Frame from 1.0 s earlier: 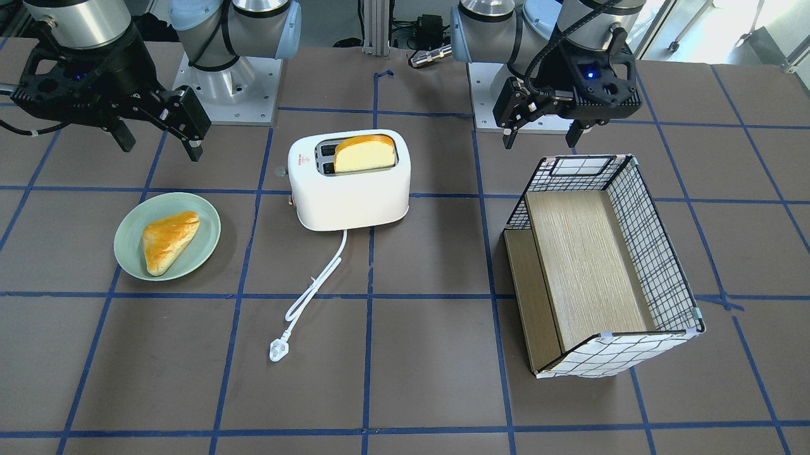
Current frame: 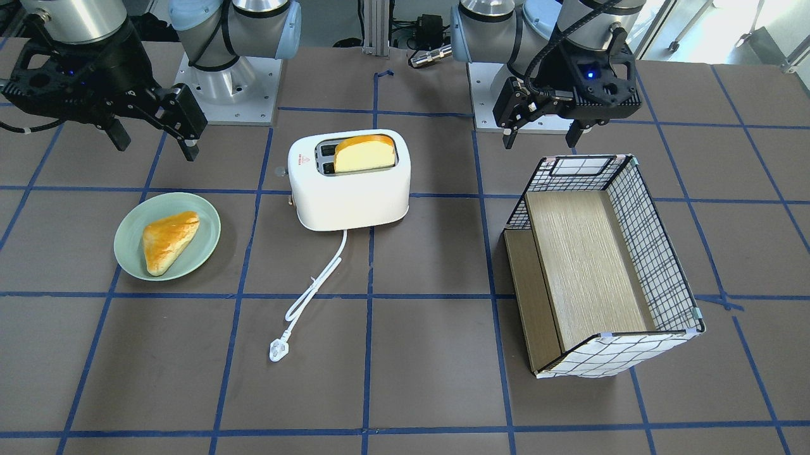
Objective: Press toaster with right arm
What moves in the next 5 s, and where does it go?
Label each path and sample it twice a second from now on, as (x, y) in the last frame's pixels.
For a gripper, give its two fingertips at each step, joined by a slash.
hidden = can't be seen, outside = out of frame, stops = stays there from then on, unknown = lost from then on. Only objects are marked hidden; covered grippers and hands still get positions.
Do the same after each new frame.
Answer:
robot's right gripper: (192, 157)/(130, 147) (194, 157)/(133, 148) (214, 158)/(158, 156) (222, 167)/(185, 168) (235, 175)/(221, 176) (250, 171)/(250, 171) (261, 165)/(261, 165) (271, 163)/(271, 163) (276, 166)/(276, 166) stops

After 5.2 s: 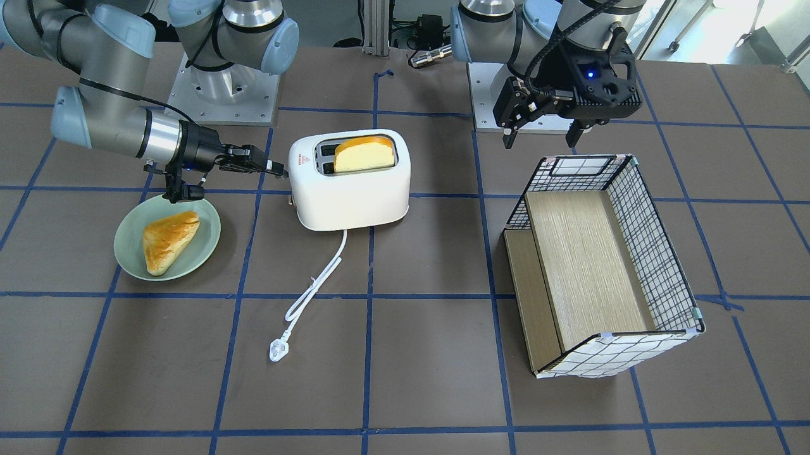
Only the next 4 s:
robot's right gripper: (282, 170)/(281, 170) (282, 175)/(281, 175) (281, 179)/(281, 179) (281, 180)/(281, 180) (280, 184)/(280, 184) (260, 184)/(260, 184) (228, 178)/(219, 176) (181, 166)/(143, 157) (179, 153)/(128, 141)

